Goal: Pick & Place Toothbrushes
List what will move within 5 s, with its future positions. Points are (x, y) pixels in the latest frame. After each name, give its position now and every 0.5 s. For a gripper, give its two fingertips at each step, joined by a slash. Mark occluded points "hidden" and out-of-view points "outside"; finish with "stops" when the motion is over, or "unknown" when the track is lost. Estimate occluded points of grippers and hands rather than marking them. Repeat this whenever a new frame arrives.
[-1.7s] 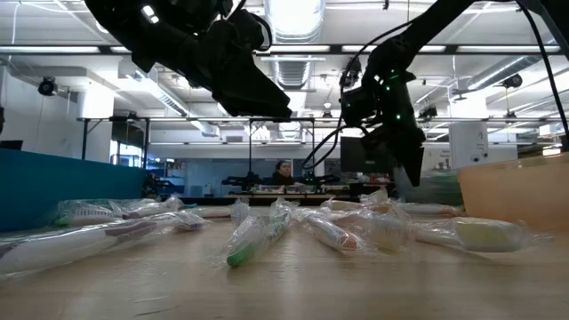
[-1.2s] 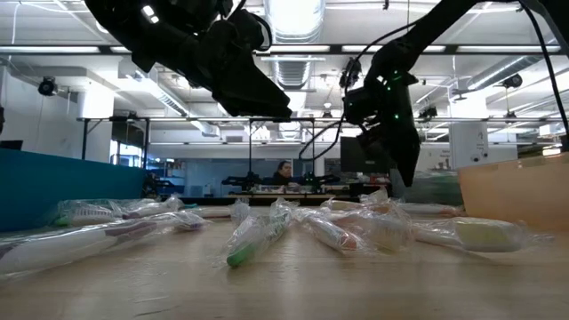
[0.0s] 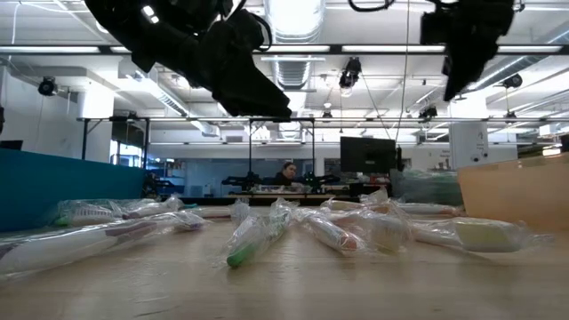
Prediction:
wrapped purple and white toothbrush: (192, 211) (192, 211) (192, 211) (192, 211) (192, 211) (193, 211) (204, 206) (234, 182) (281, 145) (319, 109) (324, 95)
robot's left gripper: (288, 113)/(287, 101) (245, 151)/(249, 149) (222, 159)/(230, 154) (210, 195)/(219, 195) (204, 221)/(212, 223) (227, 214)/(231, 214) (250, 202)/(250, 201) (297, 150)/(297, 150) (334, 97)/(333, 97) (339, 86)/(339, 87) (336, 95)/(335, 96)
robot's right gripper: (446, 101)/(446, 101) (460, 129)/(460, 129) (451, 129)/(451, 129) (445, 127)/(445, 127) (441, 125)/(441, 125) (441, 125)/(441, 125) (441, 125)/(441, 125) (441, 125)/(441, 125) (441, 125)/(441, 125) (429, 131)/(429, 131) (394, 110)/(394, 110)

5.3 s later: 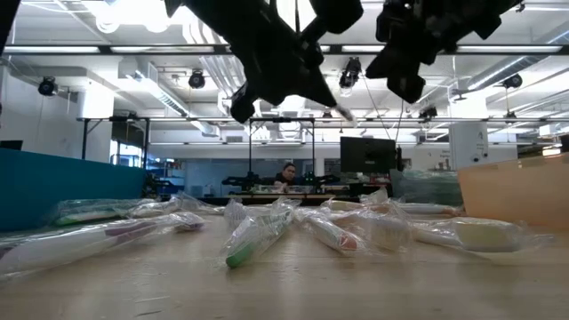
wrapped purple and white toothbrush: (325, 100) (343, 80) (354, 68) (353, 69) (350, 72) (347, 75) (352, 80) (365, 73) (407, 87) (449, 89) (491, 106)
robot's left gripper: (330, 102)/(330, 102) (353, 78)/(353, 78) (357, 71)/(357, 71) (357, 70)/(357, 70) (355, 70)/(355, 70) (355, 70)/(354, 70) (361, 61)/(355, 70) (370, 37)/(365, 54) (347, 43)/(346, 43) (312, 50)/(312, 47) (302, 60)/(299, 55)
robot's right gripper: (367, 73)/(367, 75) (355, 43)/(354, 65) (353, 39)/(353, 67) (350, 39)/(350, 63) (325, 65)/(328, 89) (331, 71)/(331, 75) (334, 78)/(334, 80) (350, 72)/(350, 74) (408, 95)/(409, 97) (449, 97)/(450, 99) (496, 110)/(497, 111)

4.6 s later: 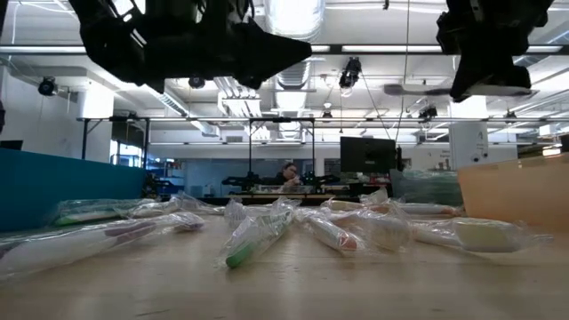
wrapped purple and white toothbrush: (457, 90) (500, 110) (543, 131) (551, 156) hidden hidden hidden hidden hidden hidden hidden
robot's left gripper: (309, 51)/(308, 48) (301, 62)/(299, 57) (300, 64)/(298, 59) (300, 68)/(297, 62) (298, 75)/(296, 68) (298, 78)/(296, 72) (298, 79)/(296, 73) (293, 101)/(291, 95) (289, 112)/(288, 106) (280, 121)/(264, 113) (276, 115)/(246, 112)
robot's right gripper: (455, 99)/(456, 100) (515, 112)/(516, 113) outside outside outside outside outside (565, 145)/outside (518, 119)/(527, 124) (502, 107)/(505, 110) (502, 107)/(504, 109)

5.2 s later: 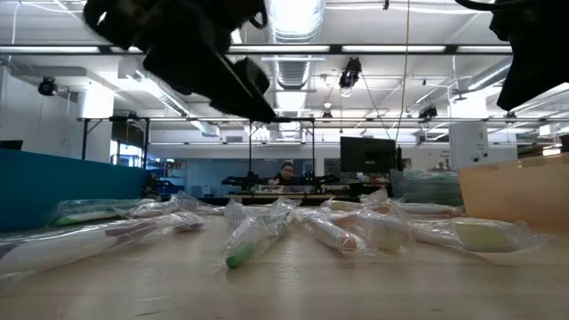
wrapped green and white toothbrush: (260, 235) (260, 235) (268, 235) (278, 231) (276, 220) (275, 209) (282, 190) (310, 138) (339, 75) (345, 39) (352, 3)
wrapped red and white toothbrush: (329, 232) (329, 232) (330, 232) (336, 232) (346, 233) (356, 233) (362, 234) stops
wrapped orange and white toothbrush: (372, 228) (372, 228) (373, 228) (378, 228) (386, 229) (394, 230) (399, 230) stops
wrapped toothbrush with yellow bristles: (453, 234) (453, 234) (450, 233) (443, 233) stops
robot's left gripper: (270, 116)/(246, 101) (273, 156)/(283, 135) (273, 208)/(287, 199) (270, 254)/(285, 253) (279, 246)/(281, 246) (290, 200)/(290, 200) (301, 170)/(301, 170) (317, 130)/(317, 130) (361, 39)/(361, 39) outside outside
robot's right gripper: (502, 107)/(505, 109) (502, 106)/(503, 108) (501, 106)/(503, 108) (497, 102)/(501, 107) (497, 102)/(501, 107) (497, 102)/(498, 104) (453, 80)/(453, 85) (422, 106)/(425, 115) (403, 68)/(407, 90) outside/(389, 31) outside/(372, 1)

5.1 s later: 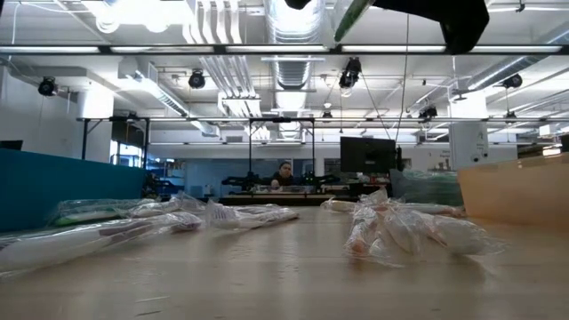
wrapped green and white toothbrush: (358, 7) (360, 9) (360, 9) (366, 12) (370, 37) (379, 59) (400, 76) (415, 93) (428, 113) (439, 132) (444, 144)
robot's left gripper: outside outside outside outside (313, 32)/(322, 15) (269, 64)/(275, 51) (265, 84)/(273, 74) (262, 69)/(272, 59) (261, 73)/(272, 65) (260, 77)/(271, 70) (260, 80)/(271, 74)
robot's right gripper: outside/(368, 0) outside outside outside (365, 19)/(366, 23) (369, 66)/(370, 67) (392, 89)/(394, 90) (414, 99)/(416, 99) (428, 124)/(430, 124) (445, 143)/(446, 143) (457, 154)/(459, 154)

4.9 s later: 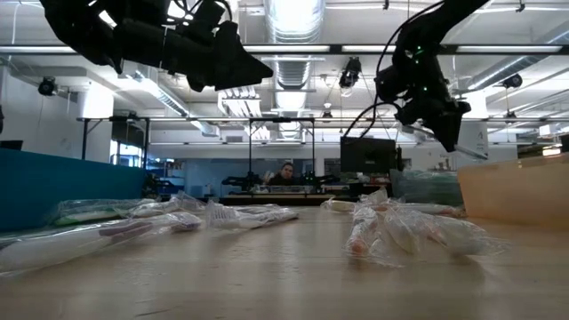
wrapped green and white toothbrush: (445, 142) (443, 152) (443, 161) (444, 167) (442, 175) stops
robot's right gripper: (452, 152)/(453, 151) (462, 164)/(464, 164) (452, 169)/(454, 169) (460, 178)/(463, 178) (456, 177)/(463, 176) (452, 175)/(461, 174) (436, 147)/(442, 147) (413, 119)/(416, 120) (384, 106)/(386, 108) (377, 119)/(380, 123) (390, 162)/(393, 165)

